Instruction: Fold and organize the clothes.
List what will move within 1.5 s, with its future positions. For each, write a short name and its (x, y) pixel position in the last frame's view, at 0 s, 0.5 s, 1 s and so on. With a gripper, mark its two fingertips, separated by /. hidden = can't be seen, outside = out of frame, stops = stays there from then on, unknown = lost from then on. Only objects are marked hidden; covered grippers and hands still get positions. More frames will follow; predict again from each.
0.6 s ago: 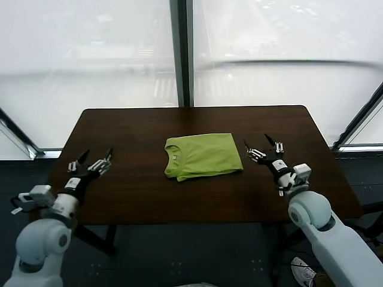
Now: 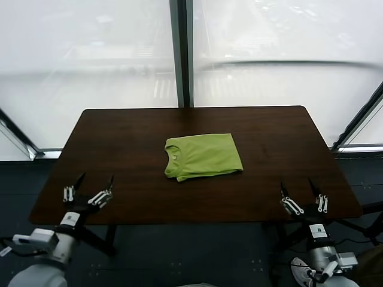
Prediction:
robot's left gripper: (81, 165)/(110, 167) (85, 183)/(114, 186) (87, 186)/(115, 188) (87, 188)/(116, 191)
robot's right gripper: (305, 174)/(278, 176) (307, 203)/(279, 203) (300, 208)/(273, 208) (296, 208)/(270, 209)

